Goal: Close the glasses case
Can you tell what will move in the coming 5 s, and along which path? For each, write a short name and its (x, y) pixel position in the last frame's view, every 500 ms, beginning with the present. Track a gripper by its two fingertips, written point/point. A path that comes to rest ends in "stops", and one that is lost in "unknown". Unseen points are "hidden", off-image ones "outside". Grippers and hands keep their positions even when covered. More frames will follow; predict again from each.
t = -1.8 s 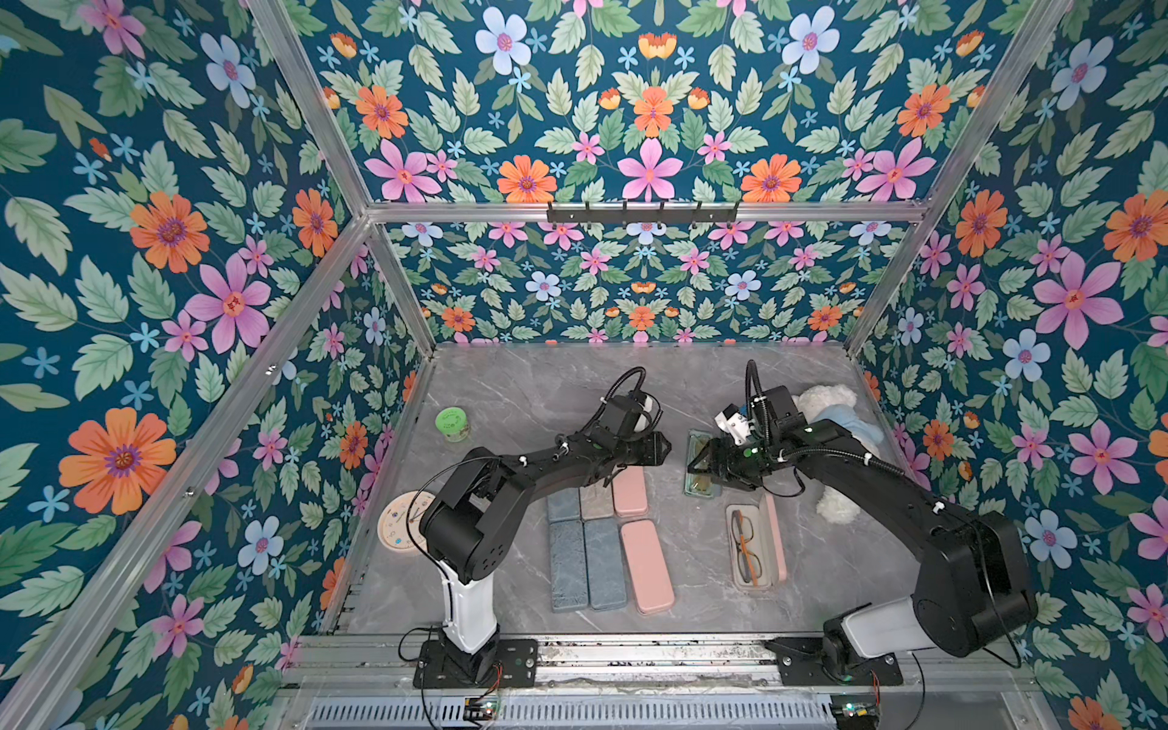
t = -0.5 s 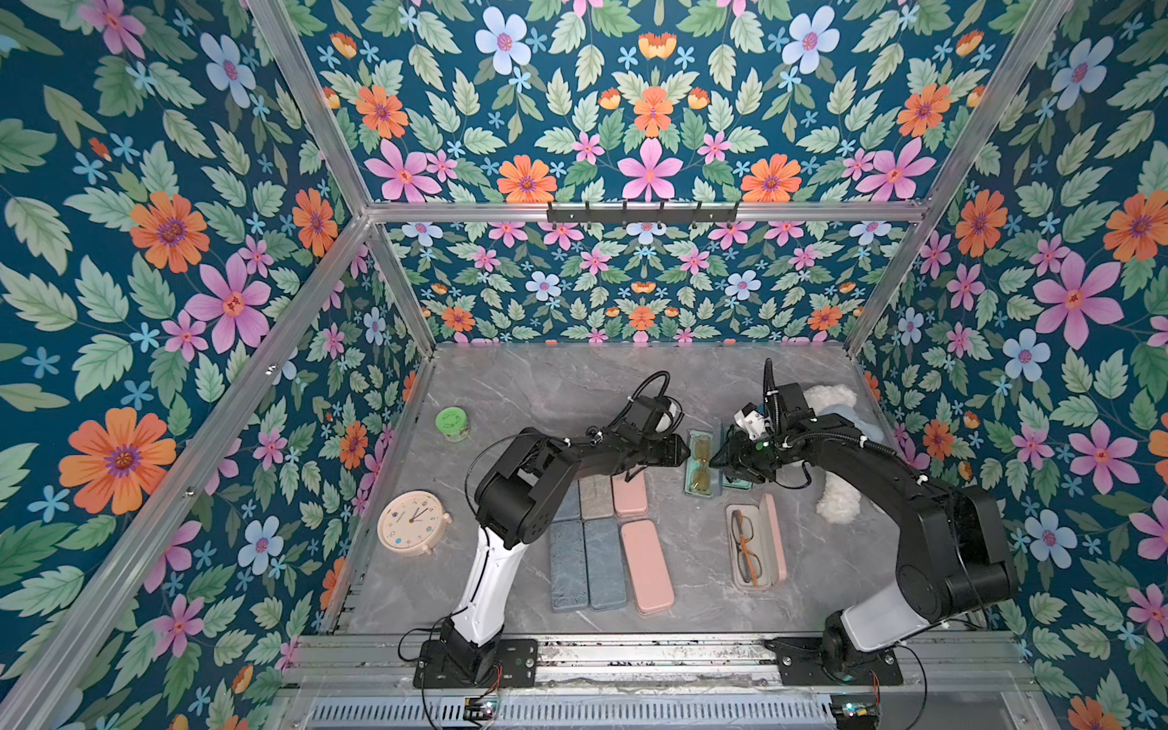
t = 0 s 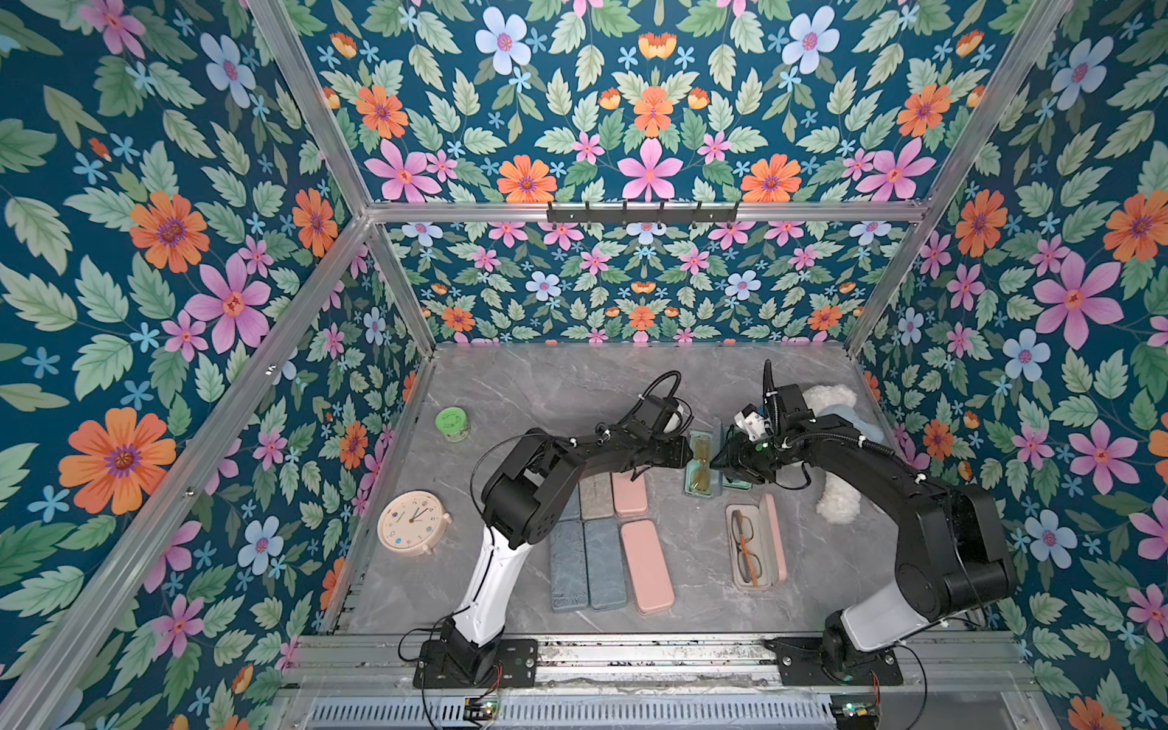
blue-gray case with yellow glasses: (704, 464) (704, 464) (699, 462) (692, 462) (685, 462) (678, 462) stops
robot's left gripper: (679, 454)/(690, 455) (673, 455)/(690, 457) (677, 455)/(687, 456) (669, 455)/(676, 456) (661, 460)/(666, 460) (658, 462)/(663, 462) (655, 463)/(660, 463) (653, 464)/(657, 464) (650, 464)/(653, 464) stops
robot's right gripper: (710, 465)/(724, 473) (710, 465)/(724, 473) (711, 466)/(724, 473) (708, 467)/(721, 474) (699, 467)/(711, 474) (693, 467)/(704, 472) (691, 464)/(701, 469) (686, 468)/(695, 472) (681, 466)/(690, 471) stops

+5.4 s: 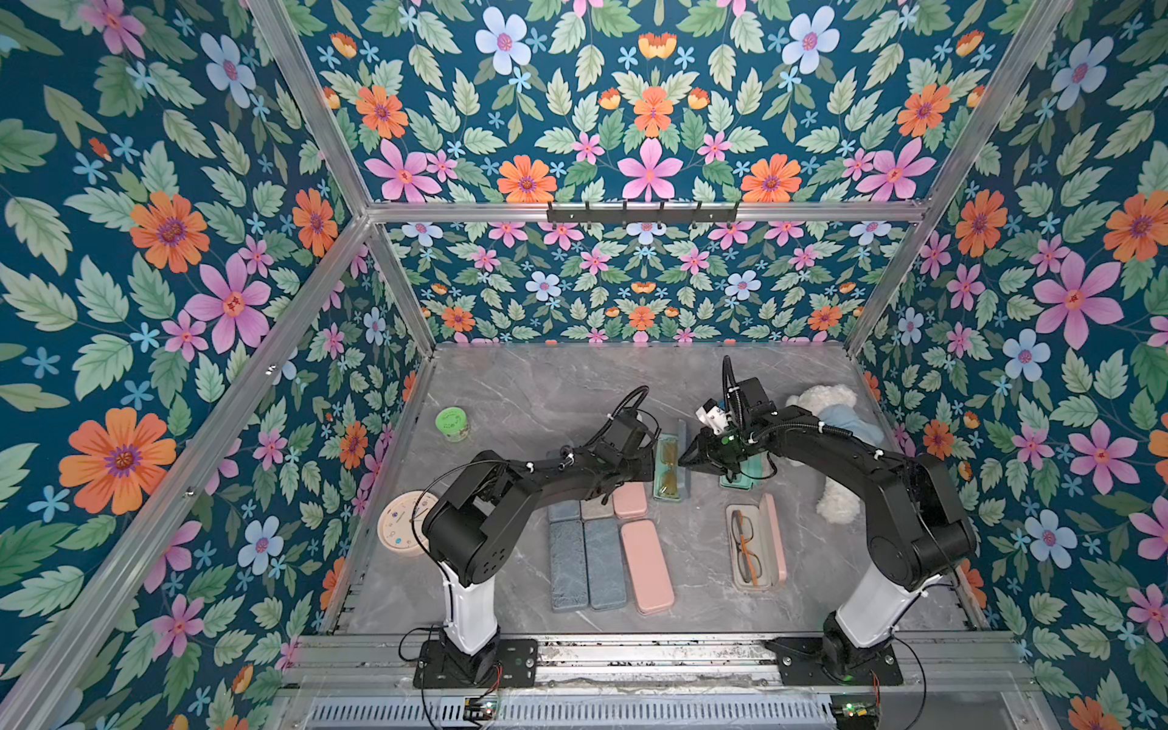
robot's left gripper: (643, 462)/(649, 462) (646, 464)/(651, 464) (647, 465)/(651, 465) (648, 466)/(651, 466) (649, 467)/(651, 467) (649, 467)/(651, 467) (649, 465)/(651, 465) (646, 459)/(649, 459) (628, 448)/(653, 449) (617, 446)/(644, 447) (612, 450)/(640, 452)

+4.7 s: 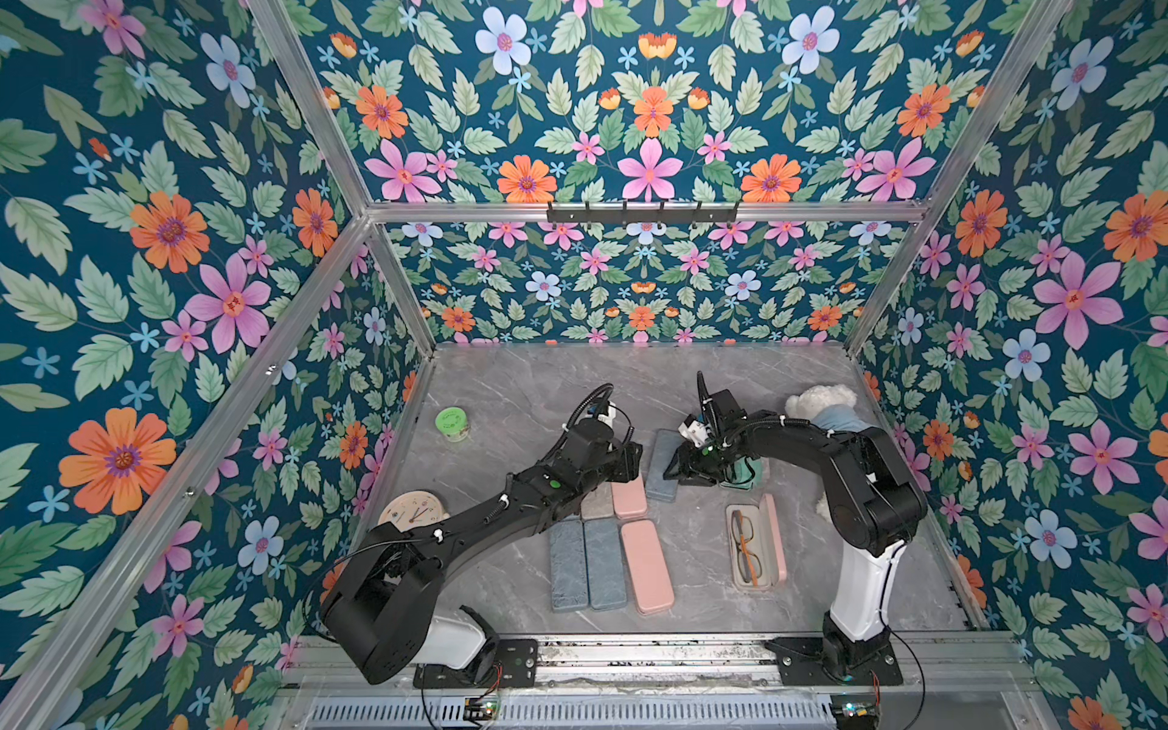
robot's left gripper: (614, 448)/(641, 449) (610, 452)/(638, 454) (607, 455)/(636, 457) (607, 457)/(636, 458) (620, 448)/(648, 450) (663, 426)/(688, 431) (672, 424)/(698, 432) (662, 437)/(689, 446) (657, 441)/(686, 451) stops
robot's right gripper: (665, 476)/(680, 482) (666, 474)/(684, 479) (661, 457)/(677, 462) (656, 461)/(671, 465) (666, 444)/(685, 450) (728, 420)/(750, 434) (735, 436)/(759, 452) (730, 442)/(755, 456) (734, 438)/(760, 451) (747, 435)/(773, 449) (747, 450)/(767, 459)

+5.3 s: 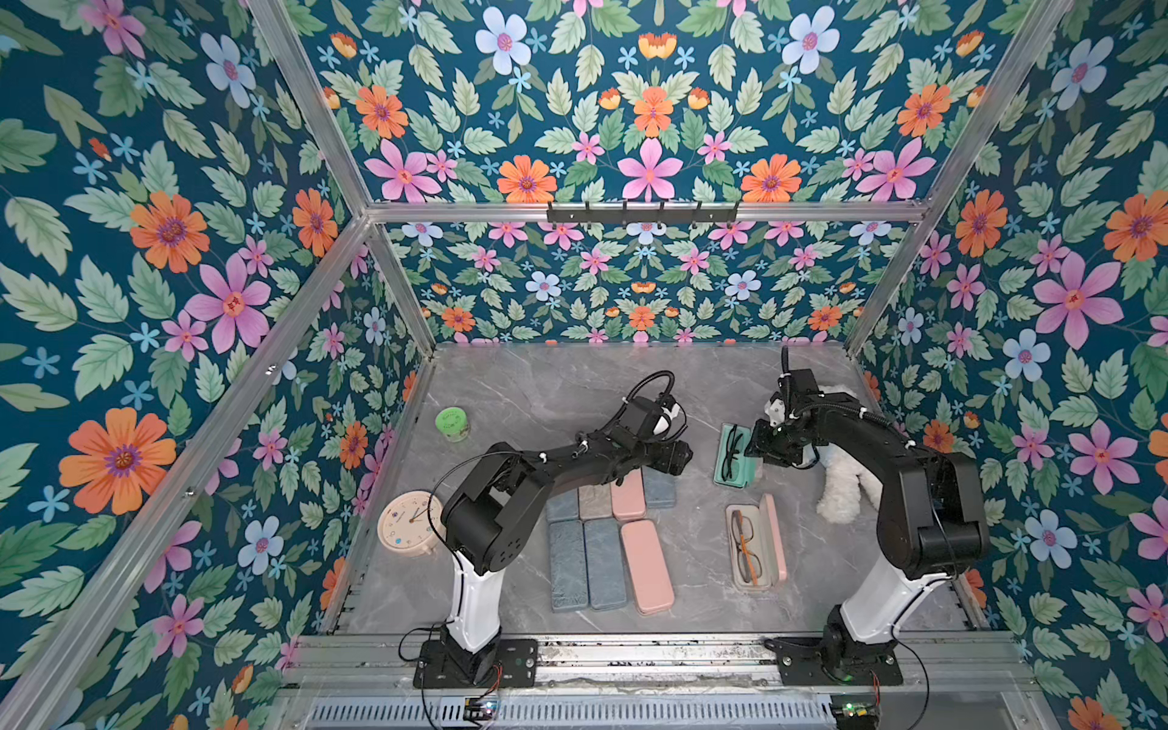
mint-lined gray case with black glasses: (737, 456) (728, 456) (718, 457) (705, 458) (701, 458) stops
robot's right gripper: (745, 453)/(760, 459) (740, 454)/(753, 458) (731, 455)/(742, 458) (718, 456)/(730, 457) (715, 458)/(726, 459) (716, 460)/(728, 460) (716, 448)/(739, 449) (718, 437)/(740, 440) (708, 439)/(726, 439) (705, 443)/(718, 442) (702, 445)/(716, 443)

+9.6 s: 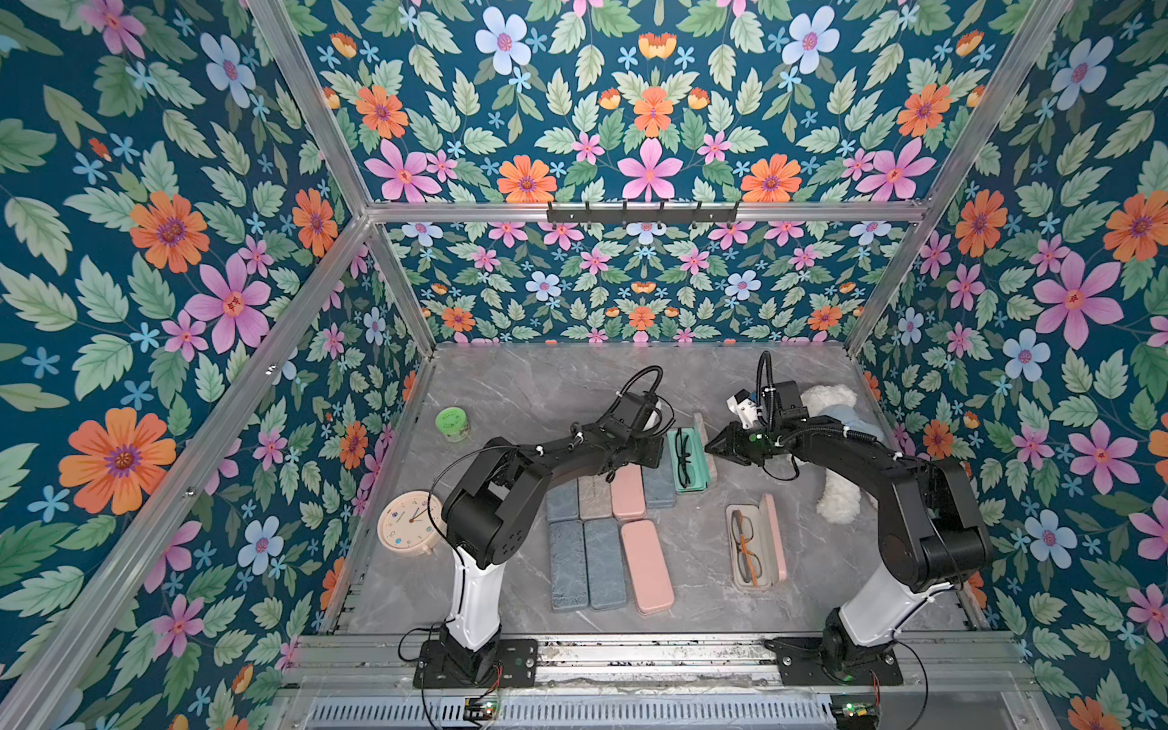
robot's left gripper: (654, 449)/(660, 451) (655, 449)/(661, 451) (655, 449)/(661, 451) (656, 449)/(662, 450) (656, 449)/(662, 450) (660, 439)/(679, 445) (681, 506)/(694, 512) (684, 551)/(693, 557) (672, 555)/(680, 560) (668, 548)/(678, 553) (662, 522)/(672, 527)
robot's right gripper: (706, 449)/(712, 451) (702, 449)/(708, 452) (700, 450)/(705, 452) (690, 457)/(697, 459) (691, 459)/(698, 460) (724, 454)/(760, 461) (748, 508)/(789, 525) (746, 526)/(786, 547) (749, 533)/(782, 550) (751, 540)/(775, 552) (748, 543)/(768, 552)

